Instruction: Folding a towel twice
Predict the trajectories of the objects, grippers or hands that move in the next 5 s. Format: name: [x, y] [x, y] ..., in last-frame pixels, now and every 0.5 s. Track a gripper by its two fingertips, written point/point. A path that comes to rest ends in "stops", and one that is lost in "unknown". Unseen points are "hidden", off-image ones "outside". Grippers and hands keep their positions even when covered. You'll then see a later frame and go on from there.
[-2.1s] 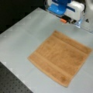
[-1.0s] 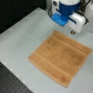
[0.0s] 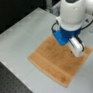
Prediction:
gripper: [65, 42]/[73, 53] [66, 50]/[73, 62] [66, 55]/[73, 67] [65, 60]/[71, 73] [61, 67]/[66, 80] [56, 77]/[60, 91] [58, 80]/outside [64, 76]/[67, 90] [64, 76]/[68, 90] [61, 77]/[64, 91] [61, 77]/[64, 91]

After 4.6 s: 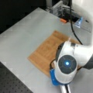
orange-brown towel: [60, 58] [60, 58] [60, 58] [60, 57] [60, 57] [60, 56] [61, 54] [61, 52] [62, 51] [64, 49] [66, 47]
gripper: [61, 77]/[64, 91] [61, 77]/[64, 91] [62, 76]/[66, 90] [65, 79]/[67, 88] [66, 83]/[67, 84] [66, 77]/[66, 78] [67, 70]/[67, 70] [70, 63]/[70, 63] [77, 53]/[77, 53] [81, 47]/[81, 47] [85, 40]/[85, 40]

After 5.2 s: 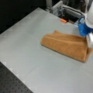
orange-brown towel: [67, 45] [67, 46] [67, 47] stops
gripper: [87, 38]/[87, 39] [89, 42]/[89, 43] [89, 48]/[89, 48] [89, 45]/[89, 48] [89, 38]/[91, 48] [88, 39]/[91, 48] [80, 44]/[86, 54] [76, 50]/[81, 60] [76, 54]/[82, 66] [78, 54]/[85, 65] [79, 57]/[85, 68]

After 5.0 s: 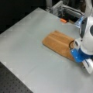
orange-brown towel: [67, 47] [67, 47] [67, 47] [67, 47] [67, 48] [67, 48] [67, 45] [66, 43] [64, 42] [62, 40] [60, 39]
gripper: [79, 57]/[85, 68] [78, 60]/[84, 71] [78, 59]/[84, 70] [78, 58]/[84, 69] [79, 61]/[82, 65] [80, 62]/[81, 63] [81, 53]/[82, 54] [77, 46]/[78, 47] [66, 39]/[67, 39] [62, 37]/[63, 38] [54, 35]/[55, 35]

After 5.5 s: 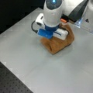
orange-brown towel: [58, 38] [58, 39] [57, 39] [56, 39] [55, 39] [55, 39] [56, 40] stops
gripper: [50, 37]/[51, 37] [47, 39]/[48, 39] [46, 40]/[47, 40] [45, 43]/[46, 43] [44, 44]/[45, 44] [44, 43]/[45, 43] [41, 42]/[46, 43] [38, 40]/[48, 42] [38, 38]/[48, 40] [39, 33]/[49, 35] [42, 28]/[53, 30]

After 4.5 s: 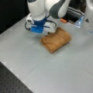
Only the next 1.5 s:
gripper: [39, 33]/[49, 35] [42, 28]/[53, 30] [51, 26]/[61, 29] [58, 26]/[68, 30]

